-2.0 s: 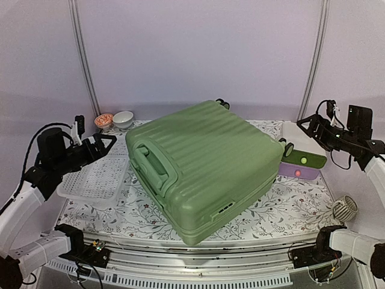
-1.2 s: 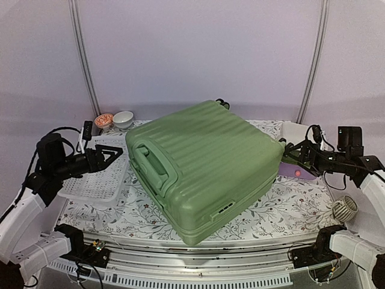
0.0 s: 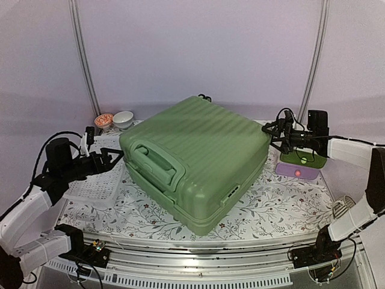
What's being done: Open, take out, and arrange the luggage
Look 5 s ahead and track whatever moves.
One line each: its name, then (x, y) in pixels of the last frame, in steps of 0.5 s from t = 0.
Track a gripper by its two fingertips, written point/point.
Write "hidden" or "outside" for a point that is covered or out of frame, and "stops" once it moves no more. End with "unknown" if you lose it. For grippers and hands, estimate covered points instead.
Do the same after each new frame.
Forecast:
green hard-shell suitcase: (195, 161) (194, 158) (197, 157) (201, 156) (203, 155) (203, 155) (202, 155) (202, 155) (220, 156) (227, 160) (227, 160)
robot's left gripper: (112, 157)/(123, 153) (116, 152)/(125, 150) (125, 152)/(134, 149) (141, 154)/(150, 152) (111, 135)/(123, 129) (119, 137)/(128, 130) (138, 132)/(147, 126) (141, 138)/(150, 134) (165, 166)/(171, 167) (185, 184)/(191, 188) (155, 151)/(167, 159)
robot's right gripper: (262, 129)/(269, 142) (263, 125)/(274, 136) (263, 148)/(277, 153) (256, 153)/(271, 157) (254, 137)/(271, 143) (257, 132)/(274, 141) (257, 138)/(271, 148) (249, 129)/(263, 141) (245, 109)/(260, 118) (239, 105)/(256, 111) (257, 117)/(279, 121)

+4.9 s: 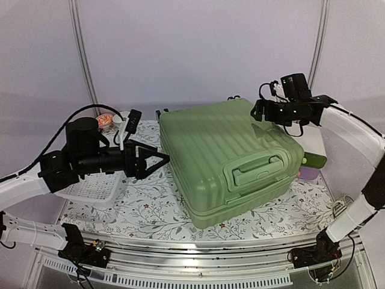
green hard-shell suitcase: (227, 160) (227, 160) (227, 160) (219, 155) (219, 155) (218, 155) (215, 152) stops
robot's left gripper: (158, 151)/(170, 159) (154, 166)/(166, 173) (153, 179)/(165, 183) (145, 161)/(158, 158) (156, 158)/(167, 157) (162, 151)/(171, 145) (152, 139)/(161, 137) (151, 180)/(157, 186) (163, 194)/(169, 201) (170, 198)/(174, 204) (170, 194)/(174, 200)
robot's right gripper: (252, 113)/(273, 118) (284, 146)/(305, 152) (274, 164)/(289, 172) (264, 157)/(279, 167) (279, 149)/(298, 159) (265, 152)/(282, 165) (261, 147)/(277, 158) (274, 135)/(290, 140) (272, 145)/(286, 146) (273, 143)/(288, 143) (274, 140)/(289, 141)

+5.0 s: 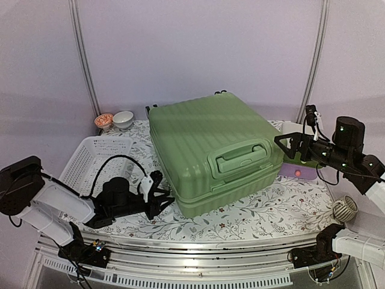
robot's left gripper: (170, 193)/(174, 199) (173, 193)/(176, 197) (174, 194)/(175, 195) (174, 202)/(175, 204) (188, 213)/(188, 214) (203, 211)/(204, 211) (207, 215)/(210, 220) (195, 218)/(199, 225) (182, 201)/(187, 205) (163, 186)/(170, 190) (152, 183)/(167, 188)
robot's right gripper: (274, 140)/(289, 141) (274, 140)/(288, 141) (271, 145)/(283, 141) (234, 184)/(243, 169) (211, 197)/(222, 180) (208, 197)/(220, 180) (235, 185)/(251, 175) (235, 196)/(249, 188) (220, 206)/(238, 198) (226, 190)/(246, 185) (222, 187)/(241, 182)

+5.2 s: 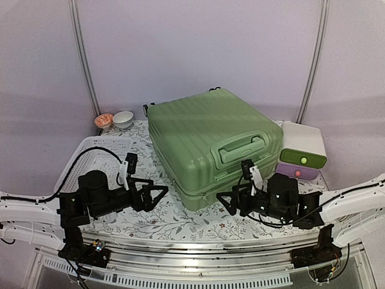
robot's left gripper: (153, 182)/(167, 188) (155, 182)/(169, 190) (155, 180)/(170, 190) (156, 179)/(172, 189) (156, 180)/(171, 190) (157, 179)/(173, 190) (162, 171)/(178, 183) (160, 162)/(178, 173) stops
robot's right gripper: (217, 194)/(232, 188) (204, 205)/(215, 199) (199, 202)/(208, 197) (200, 202)/(208, 198) (203, 199)/(204, 199) (215, 193)/(215, 193) (216, 196)/(221, 193) (206, 204)/(215, 198) (204, 201)/(212, 196) (199, 202)/(207, 197) (198, 201)/(203, 198)

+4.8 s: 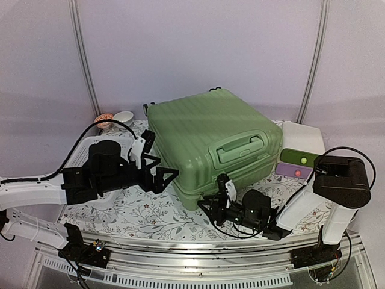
robot's left gripper: (160, 160)/(178, 172) (160, 161)/(177, 172) (160, 161)/(177, 172) (160, 161)/(178, 173) (161, 162)/(179, 174) (165, 161)/(183, 174) (171, 153)/(192, 170) (173, 152)/(195, 169) (173, 153)/(195, 169) (154, 147)/(174, 151) (146, 141)/(163, 136)
robot's right gripper: (199, 202)/(205, 197) (197, 201)/(202, 198) (198, 200)/(201, 198) (199, 199)/(200, 199) (216, 195)/(216, 195) (235, 187)/(235, 187) (247, 183)/(248, 183) (272, 177)/(273, 177) (270, 167)/(274, 167) (276, 127)/(296, 132) (268, 116)/(284, 125)

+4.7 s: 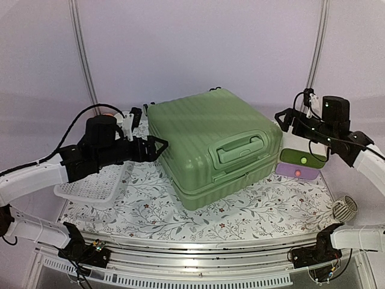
green hard-shell suitcase: (212, 146) (212, 146) (209, 148) (204, 149) stops
robot's left gripper: (149, 143)/(167, 144) (147, 141)/(163, 135) (154, 134)/(170, 127) (147, 126)/(163, 119) (137, 115)/(155, 109) (136, 135)/(149, 136) (130, 148)/(143, 151) (130, 150)/(143, 154) (129, 150)/(143, 155) (128, 144)/(142, 149) (133, 148)/(149, 154)
robot's right gripper: (276, 116)/(295, 123) (263, 116)/(279, 125) (261, 128)/(276, 134) (253, 146)/(267, 151) (255, 167)/(272, 170) (236, 199)/(252, 193) (219, 206)/(236, 197) (209, 194)/(224, 188) (214, 187)/(217, 187) (222, 188)/(223, 187) (242, 185)/(242, 185)

